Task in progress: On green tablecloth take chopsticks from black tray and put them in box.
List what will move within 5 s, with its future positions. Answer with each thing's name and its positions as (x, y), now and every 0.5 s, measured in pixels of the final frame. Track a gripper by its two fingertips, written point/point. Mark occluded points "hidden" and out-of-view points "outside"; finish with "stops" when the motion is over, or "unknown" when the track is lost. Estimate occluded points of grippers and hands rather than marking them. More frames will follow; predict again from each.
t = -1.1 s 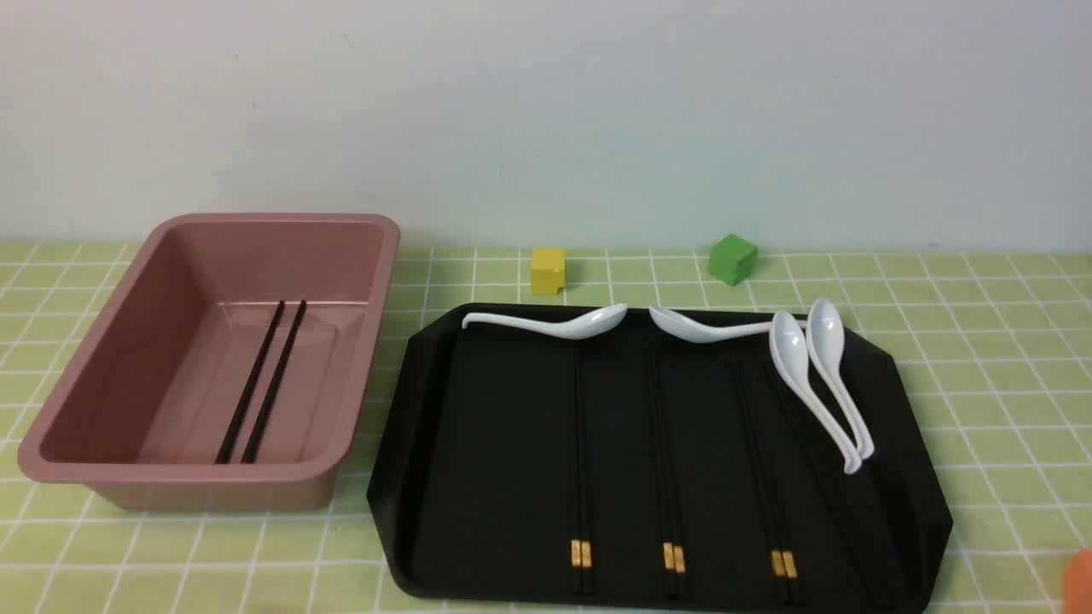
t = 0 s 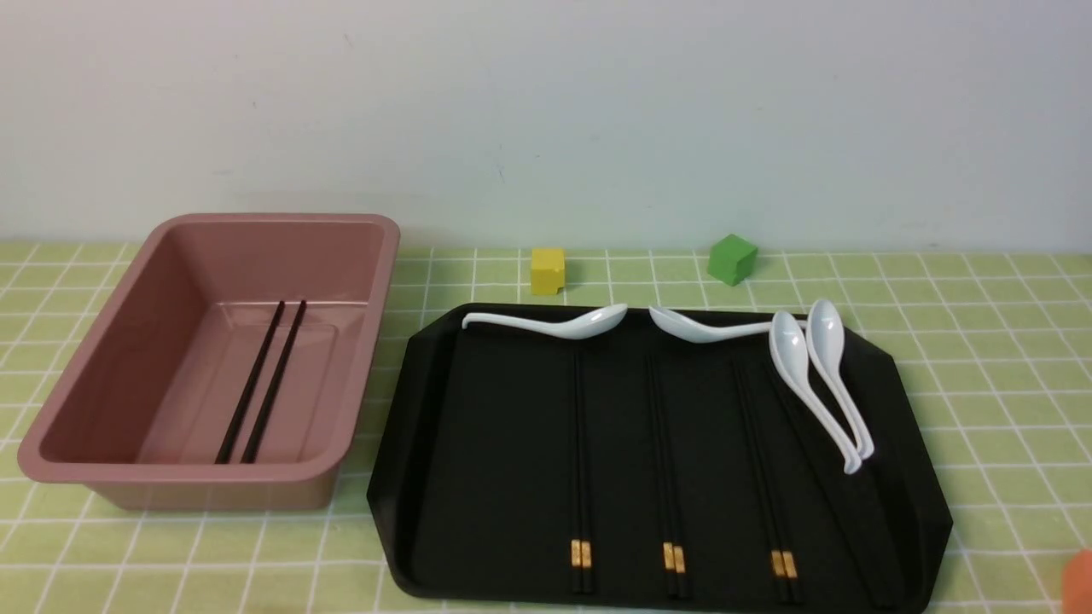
black chopstick with gold band: (577, 472) (577, 472) (577, 472) (577, 472) (574, 472) (569, 472) (566, 445) (385, 378) (236, 373) (234, 391) (219, 391)
black chopstick with gold band: (585, 472) (585, 472) (585, 472) (585, 472) (583, 472) (579, 472) (576, 445) (396, 378) (250, 371) (271, 387) (295, 386)
robot's left gripper: outside outside (18, 502)/(17, 501) (260, 593)/(260, 593) (550, 552)/(567, 550) (558, 520)/(604, 520) (575, 521)/(592, 521) (364, 318)/(385, 317) (215, 362)/(233, 358) (196, 368)/(223, 363) (103, 262)/(103, 262)

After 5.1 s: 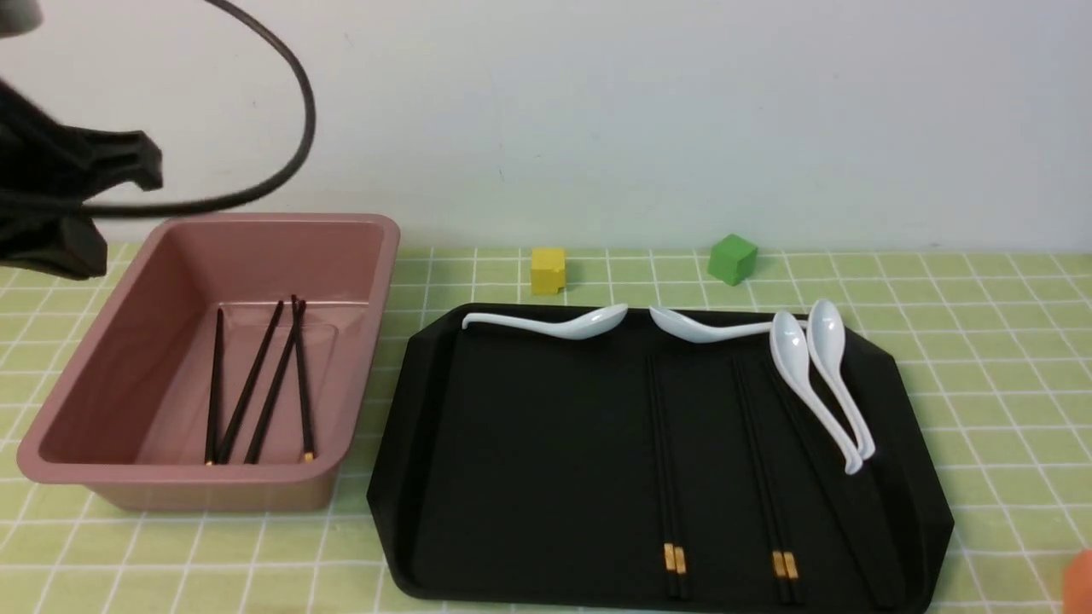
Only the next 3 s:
robot's left gripper: (96, 256)/(96, 256) (20, 444)/(20, 444) (7, 479)/(7, 479) (27, 485)/(27, 485) (94, 508)/(95, 508) outside outside

